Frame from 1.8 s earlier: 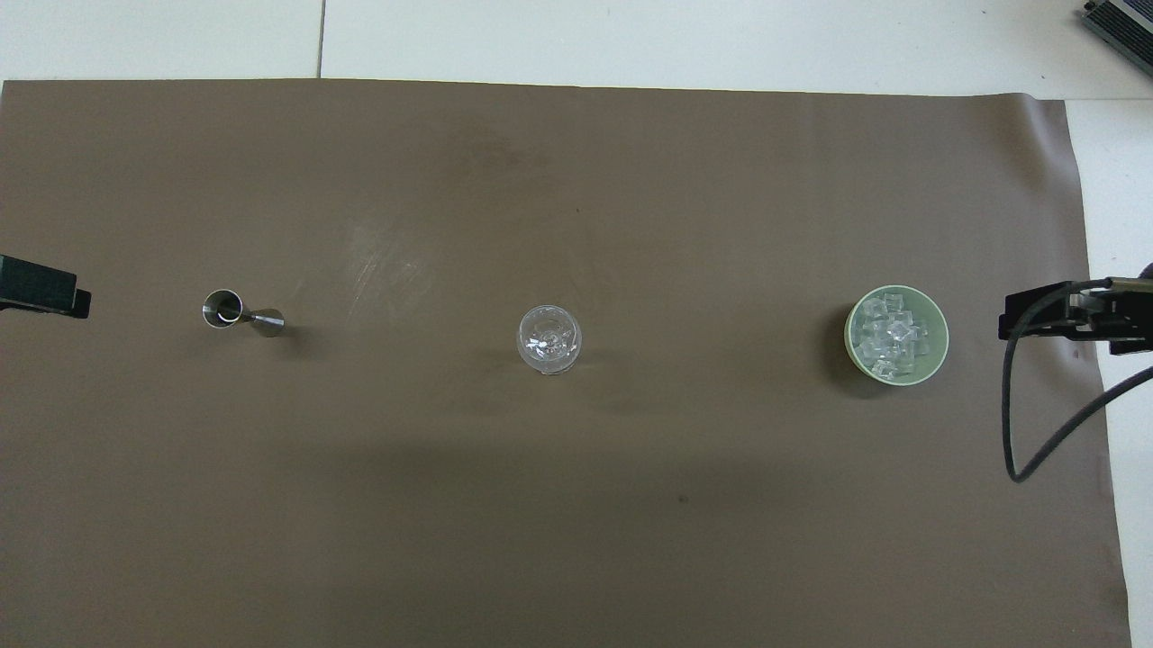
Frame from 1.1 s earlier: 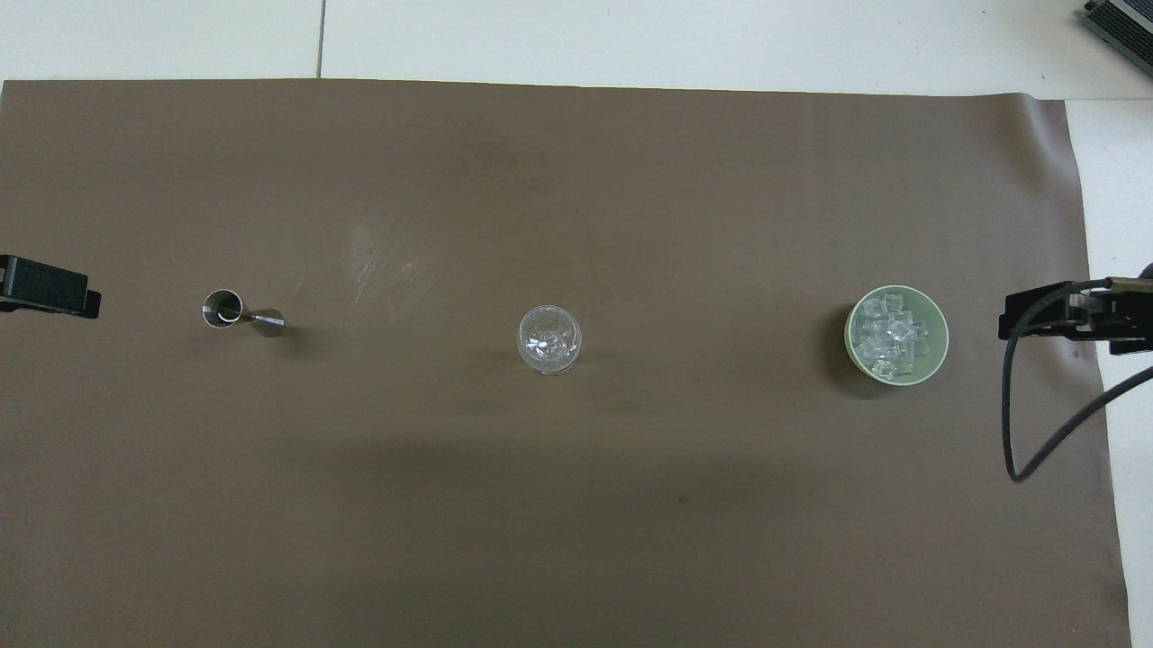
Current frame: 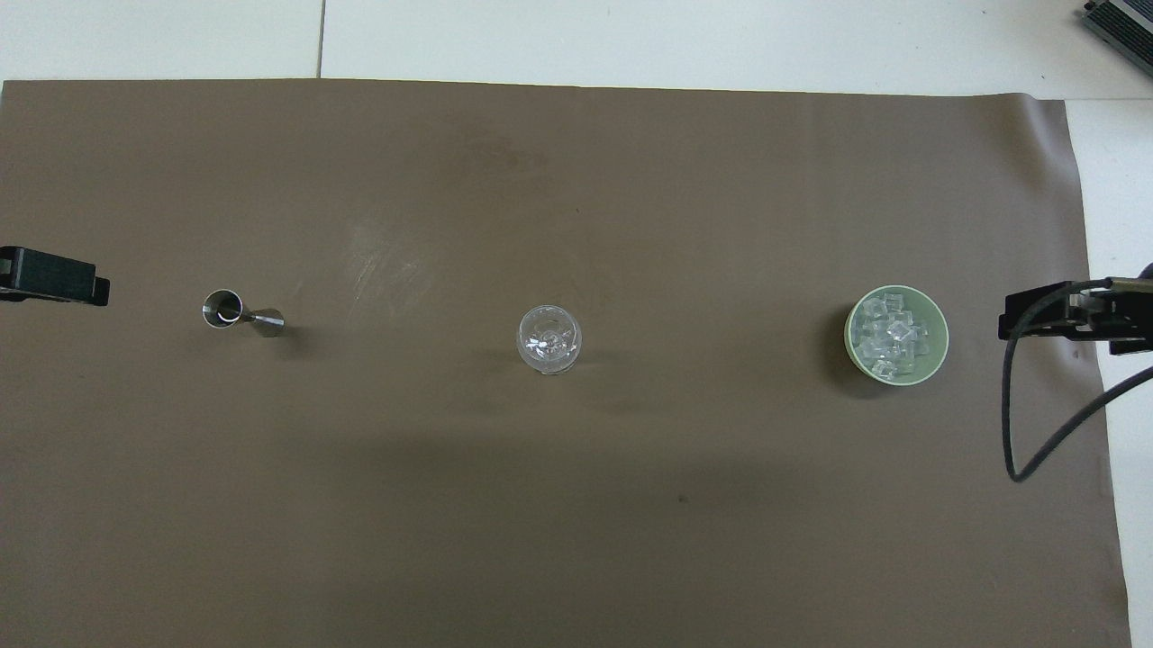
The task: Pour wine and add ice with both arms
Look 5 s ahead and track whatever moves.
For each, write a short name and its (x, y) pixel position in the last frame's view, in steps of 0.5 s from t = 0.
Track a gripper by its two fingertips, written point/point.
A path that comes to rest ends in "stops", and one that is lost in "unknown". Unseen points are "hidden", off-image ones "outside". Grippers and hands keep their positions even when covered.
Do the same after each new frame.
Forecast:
robot's left gripper: (97, 292)/outside (119, 295)/(17, 292) (158, 303)/(57, 294) (167, 320)/(67, 310) (178, 326)/(79, 316) (184, 325)/(85, 313) (186, 325)/(88, 314) (175, 308)/(83, 308) (140, 266)/(64, 311) (141, 245)/(91, 320) (125, 260)/(100, 340)

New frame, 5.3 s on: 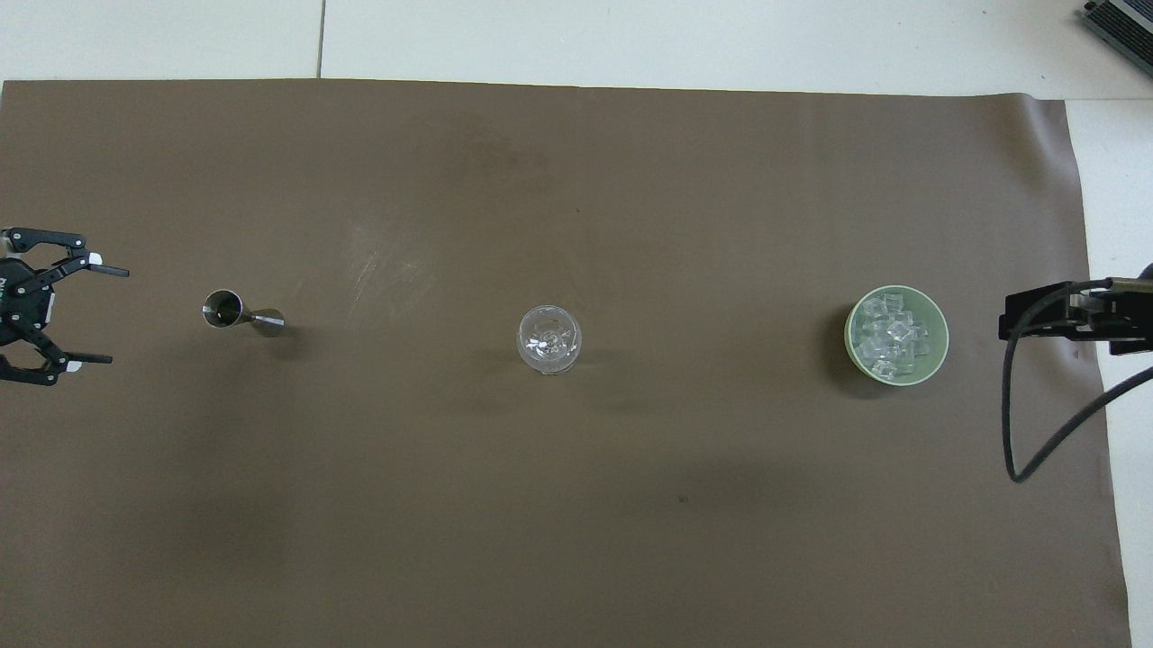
metal jigger: (241, 315) (241, 315) (241, 315) (241, 315) (241, 315) (241, 315) (241, 315) (241, 317) (238, 318) (235, 297) (258, 255)
robot's left gripper: (122, 277)/(107, 355) (131, 300)/(127, 376) (166, 314)/(170, 384) (192, 321)/(201, 385) (199, 311)/(212, 374) (228, 316)/(242, 376) (230, 299)/(247, 359) (240, 294)/(258, 355) (247, 313)/(252, 326) (242, 294)/(246, 308) (274, 248)/(277, 264)

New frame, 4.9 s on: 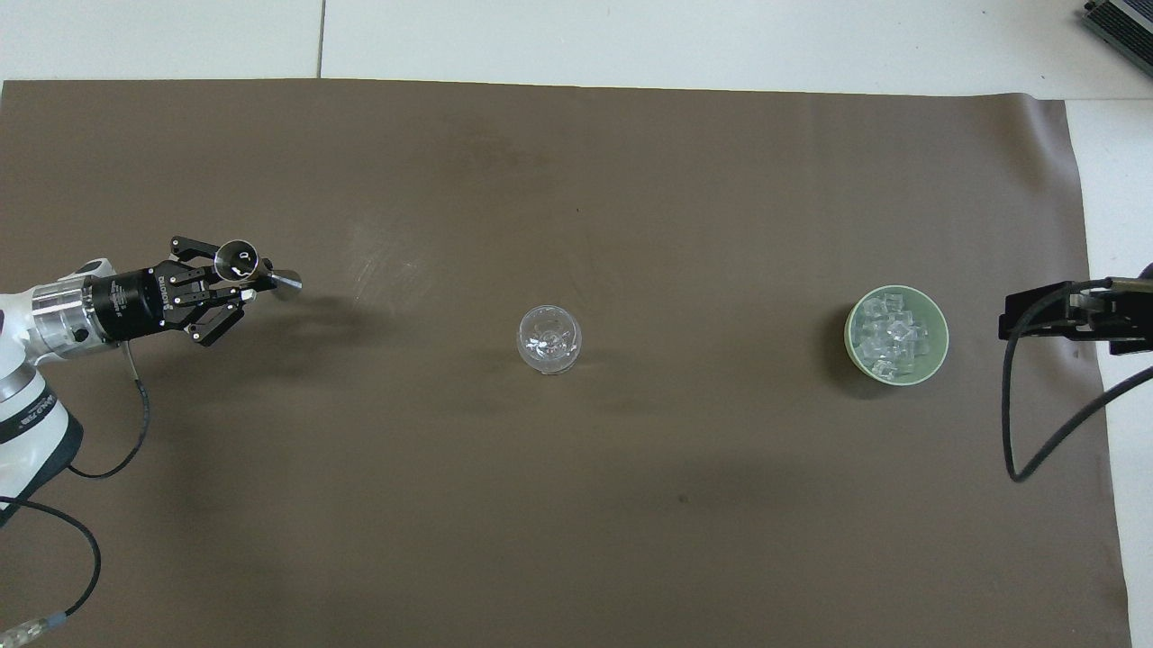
metal jigger: (254, 270) (273, 213) (306, 186) (363, 204) (467, 253) (508, 281) (512, 278) (522, 282) stops
robot's left gripper: (269, 264)/(273, 279) (288, 205)/(291, 223) (318, 178)/(322, 197) (384, 192)/(387, 212) (470, 235)/(470, 255) (505, 261)/(501, 279) (501, 248)/(497, 266) (521, 257)/(514, 272) stops

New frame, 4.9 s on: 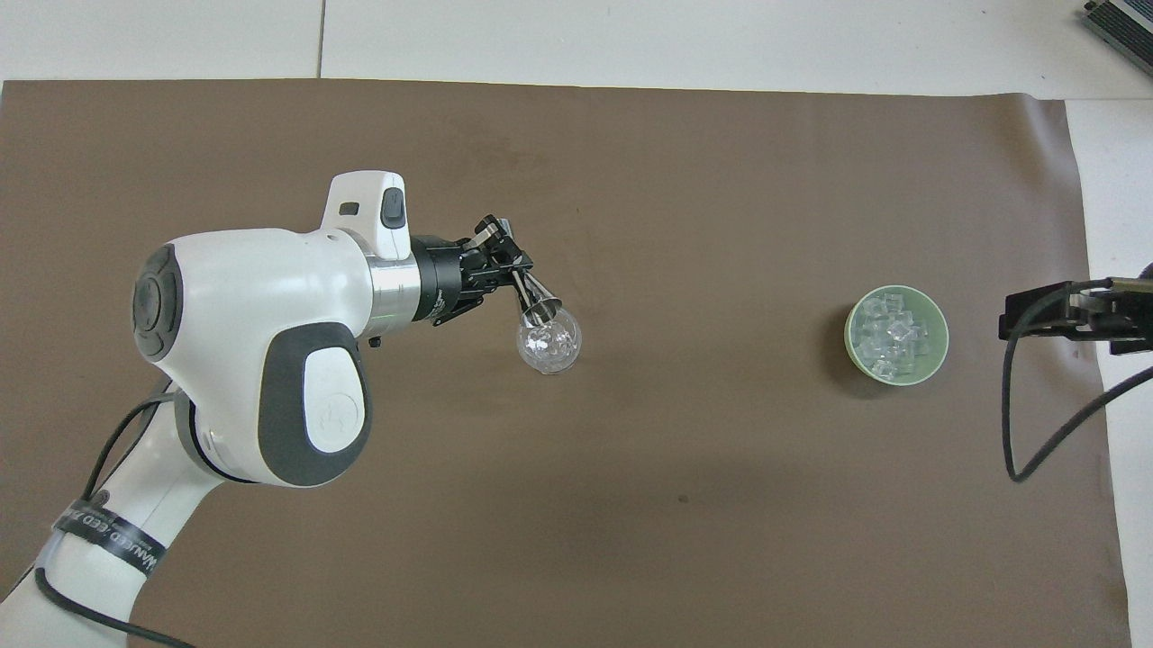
metal jigger: (526, 281) (522, 270) (519, 261) (511, 260) (509, 258) (511, 255) (512, 249) (496, 247) (469, 255) (422, 270) (360, 269)
robot's left gripper: (525, 257)/(516, 270) (525, 250)/(514, 262) (526, 244)/(514, 254) (518, 244)/(504, 253) (519, 244)/(504, 251) (521, 243)/(506, 249) (521, 238)/(506, 244) (515, 231)/(502, 240) (483, 239)/(472, 251) (413, 243)/(409, 260) (348, 247)/(348, 264)

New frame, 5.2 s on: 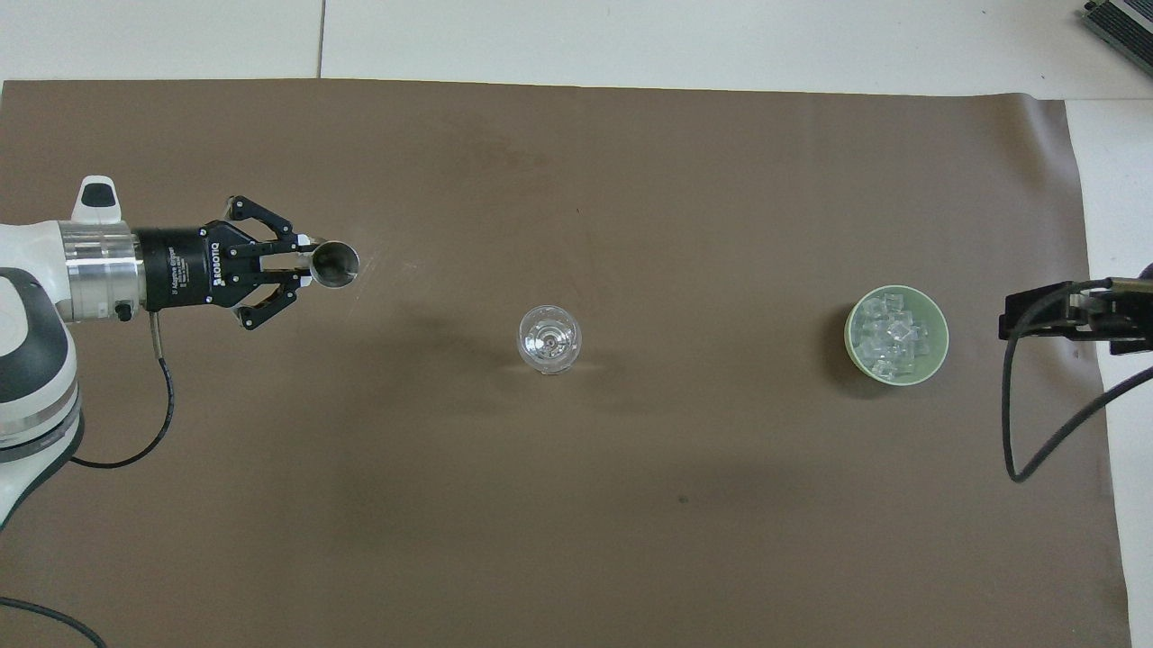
metal jigger: (333, 265) (269, 252) (225, 268) (244, 304) (246, 314) (239, 317) stops
robot's left gripper: (327, 246)/(328, 264) (272, 242)/(277, 258) (229, 265)/(235, 280) (252, 295)/(257, 309) (255, 306)/(260, 320) (245, 292)/(263, 339) (238, 288)/(261, 347) (239, 300)/(258, 360) (232, 316)/(240, 378) (202, 317)/(201, 381) (168, 298)/(150, 363)
robot's right gripper: (1113, 341)/(1007, 327) (1113, 341)/(1007, 327) (1117, 342)/(1012, 328) (1112, 363)/(1008, 349) (1110, 370)/(1006, 356) (1109, 372)/(1005, 358) (1108, 373)/(1005, 359) (1062, 334)/(968, 321) (1004, 330)/(923, 344) (968, 312)/(902, 343) (936, 302)/(876, 333)

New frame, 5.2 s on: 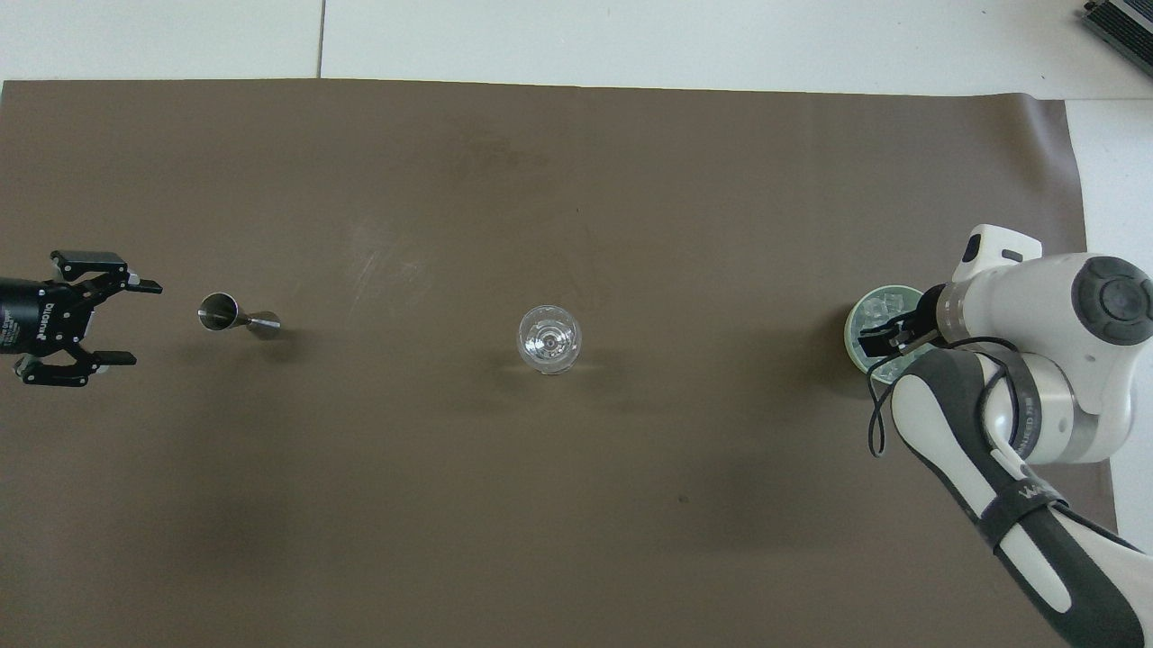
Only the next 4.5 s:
clear ice cube: (888, 344) (888, 344) (888, 344) (888, 344) (888, 344) (888, 344) (892, 341) (912, 320) (880, 282) (764, 267)
robot's left gripper: (155, 288)/(132, 354) (122, 254)/(78, 318) (90, 237)/(25, 292) (28, 249)/outside (88, 283)/outside (112, 294)/(13, 301) (95, 294)/outside (82, 302)/outside (95, 308)/outside (93, 309)/outside
robot's right gripper: (925, 305)/(868, 335) (941, 316)/(886, 347) (934, 318)/(888, 344) (925, 318)/(881, 341) (914, 323)/(888, 336) (909, 325)/(892, 334) (907, 325)/(894, 332) (939, 308)/(924, 315) (911, 275)/(893, 277) (778, 269)/(759, 265)

